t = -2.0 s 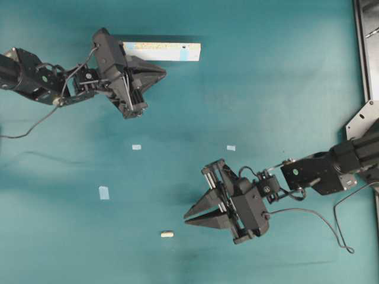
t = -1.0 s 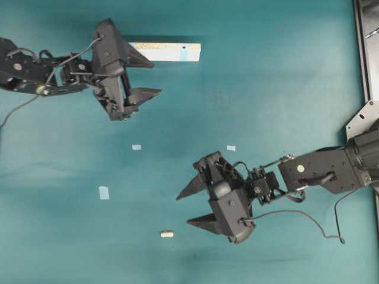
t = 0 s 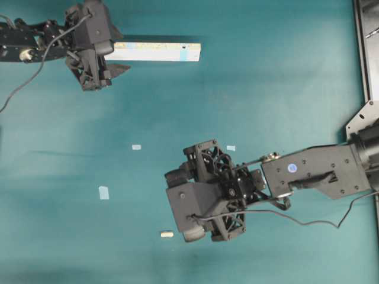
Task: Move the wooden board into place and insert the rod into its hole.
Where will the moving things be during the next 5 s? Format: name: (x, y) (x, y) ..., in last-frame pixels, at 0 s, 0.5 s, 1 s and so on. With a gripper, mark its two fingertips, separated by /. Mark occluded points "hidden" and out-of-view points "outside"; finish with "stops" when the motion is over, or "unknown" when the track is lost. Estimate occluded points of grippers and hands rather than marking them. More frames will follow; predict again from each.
white wooden board with holes: (148, 51) (148, 51) (148, 51) (146, 45) (144, 39) (157, 57) (199, 92) (238, 125) (251, 140) (252, 142) (253, 143)
robot's left gripper: (123, 35)/(132, 73) (125, 36)/(133, 72) (134, 40)/(142, 75) (136, 51)/(140, 66) (133, 40)/(136, 50) (141, 57)/(144, 68) (184, 97)/(187, 107) (225, 131)/(226, 142) (236, 141)/(237, 152) (236, 141)/(237, 152) (239, 139)/(239, 150)
robot's right gripper: (188, 216)/(181, 181) (184, 217)/(178, 180) (190, 214)/(184, 177) (192, 212)/(186, 176) (193, 209)/(187, 172) (180, 200)/(175, 157) (171, 195)/(167, 150) stops

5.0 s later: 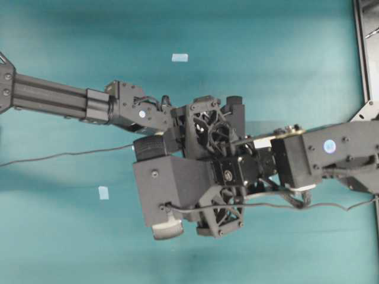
robot's left gripper: (239, 139)/(239, 150) (246, 127)/(246, 161) (218, 134)/(217, 169) (204, 129)/(205, 164) (210, 121)/(213, 154) (211, 121)/(214, 154) (212, 120)/(214, 152) stops
robot's right gripper: (172, 196)/(167, 150) (171, 196)/(166, 151) (173, 196)/(169, 151) (168, 204)/(164, 156) (165, 233)/(164, 189) (161, 248)/(160, 210) (165, 249)/(164, 215) (162, 253)/(162, 221) (160, 252)/(162, 220) (160, 243)/(162, 225) (159, 240)/(162, 222)

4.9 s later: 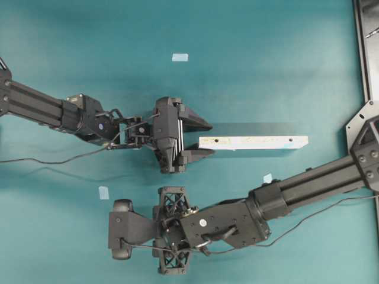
short wooden rod: hidden hidden hidden hidden hidden hidden (218, 123) (220, 123) (223, 126) (218, 130) (215, 133)
robot's left gripper: (212, 120)/(214, 150) (212, 120)/(214, 150) (212, 120)/(214, 150) (211, 120)/(214, 150) (212, 120)/(214, 150) (213, 120)/(216, 150) (215, 122)/(217, 152) (215, 123)/(217, 152) (215, 136)/(216, 147) stops
robot's right gripper: (159, 241)/(162, 223) (162, 237)/(164, 225) (164, 232)/(165, 229) (149, 212)/(150, 208) (157, 184)/(157, 180) (198, 154)/(198, 150) (223, 122)/(223, 118) (226, 122)/(226, 119) (231, 125)/(231, 121) (222, 125)/(221, 122) (221, 132)/(220, 129)

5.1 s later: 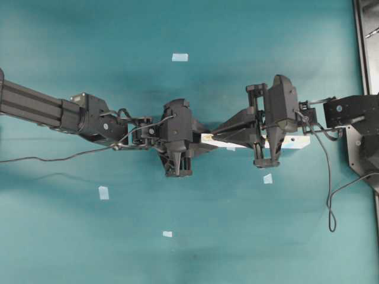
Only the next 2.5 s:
robot's right gripper: (220, 133)/(220, 130) (216, 131)/(216, 128) (218, 132)/(218, 129) (221, 136)/(220, 133) (228, 137)/(228, 134) (228, 138)/(228, 135)

